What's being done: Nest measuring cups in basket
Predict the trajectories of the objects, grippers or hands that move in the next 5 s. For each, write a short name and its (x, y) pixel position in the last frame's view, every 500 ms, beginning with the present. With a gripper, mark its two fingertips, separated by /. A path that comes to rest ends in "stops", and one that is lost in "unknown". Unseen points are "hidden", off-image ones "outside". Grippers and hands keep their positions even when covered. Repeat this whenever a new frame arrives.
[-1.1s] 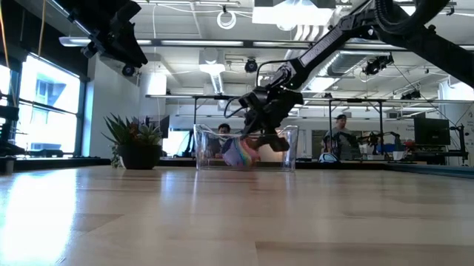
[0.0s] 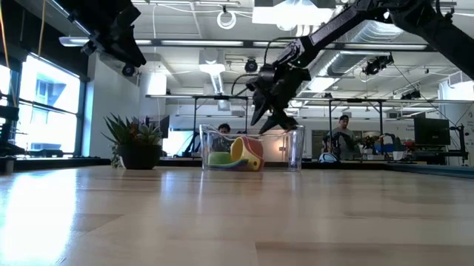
robot's left gripper: (141, 66)/(145, 65) (138, 53)/(142, 50) (111, 39)/(113, 34) (113, 53)/(114, 47) (123, 87)/(124, 82) (124, 92)/(125, 86) stops
robot's right gripper: (251, 126)/(258, 133) (243, 83)/(249, 92) (203, 15)/(205, 30) outside outside outside outside/(377, 0) (385, 26)/(379, 37) (363, 62)/(359, 74) (359, 80)/(357, 90) (359, 80)/(357, 90)

